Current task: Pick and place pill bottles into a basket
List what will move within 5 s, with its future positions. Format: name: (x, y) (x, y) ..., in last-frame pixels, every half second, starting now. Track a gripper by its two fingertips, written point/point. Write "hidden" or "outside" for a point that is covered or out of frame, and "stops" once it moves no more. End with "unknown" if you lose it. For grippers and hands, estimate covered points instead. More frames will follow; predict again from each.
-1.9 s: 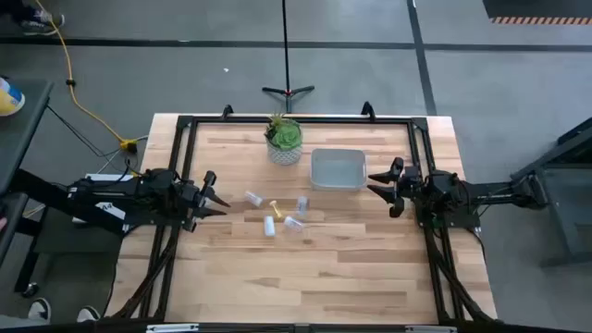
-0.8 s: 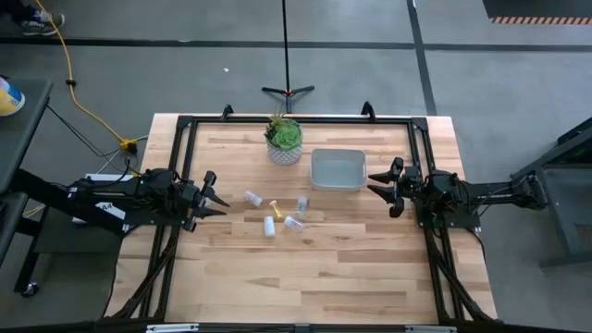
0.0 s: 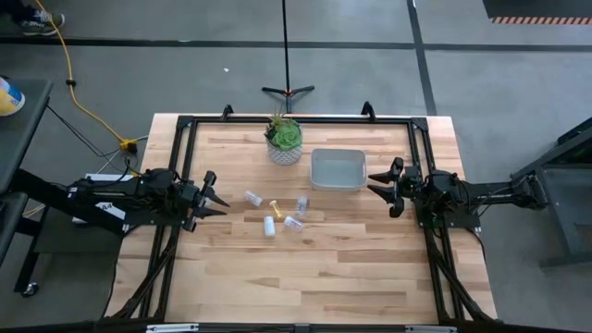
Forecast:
robot's left gripper: (230, 206)/(226, 215) (230, 205)/(226, 215) (231, 200)/(228, 209) (233, 192)/(232, 201) stops
robot's right gripper: (368, 186)/(368, 178) (368, 186)/(368, 178) (368, 186)/(368, 178) (368, 186)/(368, 178) (369, 186)/(368, 179) (377, 159)/(376, 156) (350, 159)/(356, 151) (325, 159)/(333, 154) (307, 180)/(315, 178) (297, 191)/(307, 191) (295, 201)/(306, 202)

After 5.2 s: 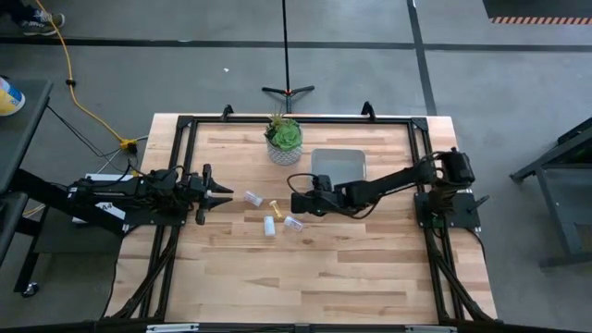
robot's right gripper: (296, 202)/(306, 202) (297, 202)/(308, 202) (298, 204)/(308, 204) (299, 209)/(310, 208) (304, 213)/(311, 212) (300, 211)/(307, 210) (293, 195)/(299, 194) (327, 174)/(334, 174) (337, 173)/(344, 173) (336, 177)/(344, 178) (331, 176)/(342, 176)

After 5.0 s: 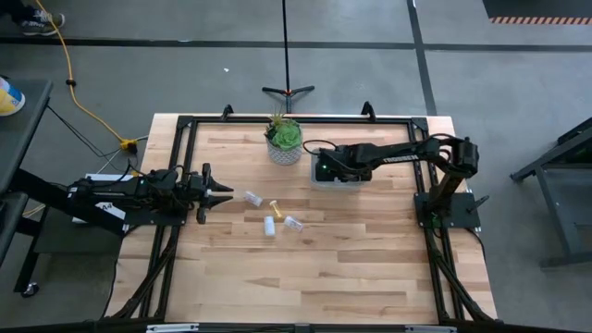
clear pill bottle with white cap: (293, 224) (293, 224) (293, 224) (293, 224) (292, 218) (286, 191) hidden hidden hidden (329, 177) (329, 177)
robot's left gripper: (233, 189)/(233, 198) (233, 188)/(233, 197) (233, 187)/(233, 196) (233, 187)/(233, 195) (233, 187)/(233, 195) (233, 187)/(233, 195) (233, 187)/(233, 195) (233, 187)/(233, 195) (233, 187)/(233, 195) (232, 179)/(233, 187) (228, 168)/(230, 174)
robot's right gripper: (331, 176)/(342, 176) (288, 189)/(295, 180) (288, 224)/(292, 212) (290, 229)/(295, 217) (293, 228)/(297, 219) (287, 196)/(292, 190) (326, 174)/(333, 172) (324, 179)/(333, 178) (292, 182)/(299, 172) (351, 183)/(355, 174) (342, 198)/(343, 195)

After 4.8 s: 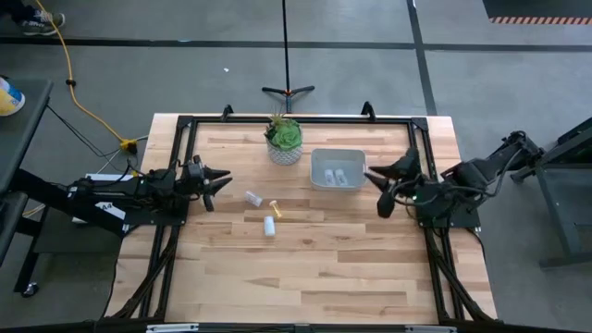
robot's left gripper: (229, 170)/(231, 177) (227, 167)/(230, 174) (226, 166)/(230, 171) (226, 166)/(230, 171) (222, 156)/(223, 159) (194, 131)/(193, 133) (216, 157)/(219, 160) (213, 185)/(220, 186) (196, 191)/(211, 193) (198, 190)/(217, 191) (228, 192)/(245, 191)
robot's right gripper: (365, 175)/(369, 170) (347, 177)/(347, 176) (367, 187)/(367, 187) (372, 181)/(372, 181) (376, 168)/(376, 168) stops

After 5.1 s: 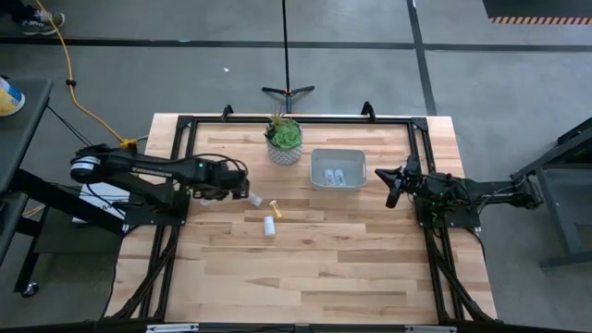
clear pill bottle with white cap: (206, 196) (206, 196) (206, 196) (206, 196) (207, 196) hidden (265, 193) (295, 182) (320, 173) (322, 169) (320, 167)
robot's left gripper: (219, 196)/(236, 195) (204, 195)/(219, 197) (199, 195)/(214, 197) (199, 194)/(214, 196) (204, 197)/(217, 200) (206, 195)/(217, 199) (222, 190)/(232, 195) (296, 175)/(303, 183) (317, 179)/(325, 184) (318, 169)/(326, 173) (317, 169)/(325, 173)

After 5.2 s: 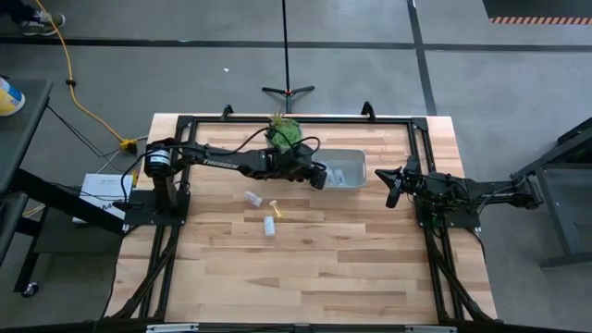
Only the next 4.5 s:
clear pill bottle with white cap: (320, 167) (320, 172) (328, 177) stops
clear pill bottle with white cap: (253, 198) (253, 198) (253, 198) (253, 198) (253, 198) (253, 198) (257, 197) (263, 195) (302, 178) (327, 171)
robot's left gripper: (314, 169)/(325, 174) (310, 184)/(318, 196) (252, 190)/(253, 205) (259, 187)/(254, 202) (256, 190)/(250, 205) (255, 191)/(250, 206) (255, 193)/(251, 204) (258, 190)/(256, 200) (313, 172)/(313, 183) (329, 168)/(333, 177)

